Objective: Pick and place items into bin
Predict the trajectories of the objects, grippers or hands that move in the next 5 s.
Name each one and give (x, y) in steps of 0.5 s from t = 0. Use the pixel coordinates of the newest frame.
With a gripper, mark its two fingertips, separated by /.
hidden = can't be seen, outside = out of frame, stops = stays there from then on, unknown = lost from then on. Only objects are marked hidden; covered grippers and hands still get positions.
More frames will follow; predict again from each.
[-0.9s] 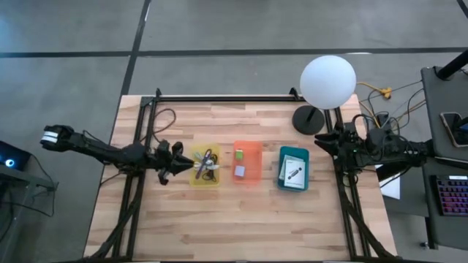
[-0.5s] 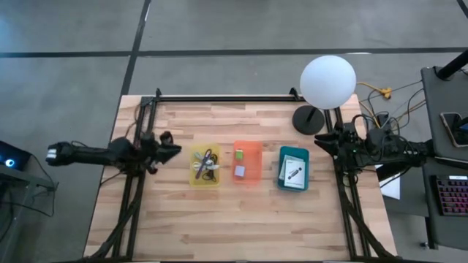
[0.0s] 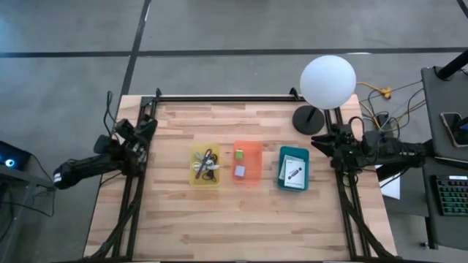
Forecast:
robot's left gripper: (162, 122)/(161, 124) (162, 122)/(161, 123) (163, 122)/(162, 124) (166, 122)/(166, 124) (166, 122)/(166, 124) (166, 122)/(166, 124) (166, 122)/(166, 124) (177, 130)/(177, 132) (179, 124)/(180, 126) (179, 125)/(181, 127) (177, 128)/(178, 129)
robot's right gripper: (310, 143)/(310, 139) (297, 151)/(298, 147) (299, 145)/(299, 141) (299, 145)/(299, 142) (299, 160)/(299, 155) stops

